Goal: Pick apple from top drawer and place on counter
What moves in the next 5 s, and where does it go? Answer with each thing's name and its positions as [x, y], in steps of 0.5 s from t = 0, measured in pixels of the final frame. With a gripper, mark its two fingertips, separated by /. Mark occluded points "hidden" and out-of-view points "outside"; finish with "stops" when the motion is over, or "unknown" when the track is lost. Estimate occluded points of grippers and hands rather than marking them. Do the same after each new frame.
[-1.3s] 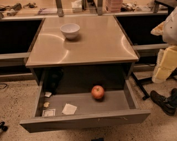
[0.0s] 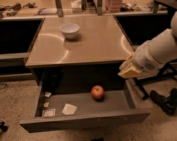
robot gripper: [119, 75]/[120, 68] [106, 81]/[107, 78] [100, 88]/[100, 85] [103, 91]/[103, 88] [104, 93]/[104, 90] [103, 103]/[106, 81] [102, 108]/[106, 76] [99, 108]/[103, 77] [97, 108]/[101, 79] [95, 102]/[98, 84] [94, 101]/[97, 86]

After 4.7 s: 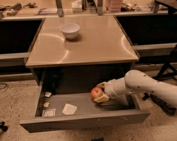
red apple: [97, 94] [95, 93] [92, 90] [89, 78] [86, 65] [85, 55] [91, 48] [95, 44] [98, 44] [98, 47] [98, 47]
robot gripper: [95, 101]/[97, 86] [93, 100]/[96, 85] [89, 97]/[91, 82] [86, 85]/[88, 70] [83, 73]/[85, 58] [82, 63]/[85, 48] [87, 55]/[90, 41] [92, 50]/[95, 37] [94, 49]/[97, 38] [94, 52]/[97, 41] [94, 52]/[97, 41]

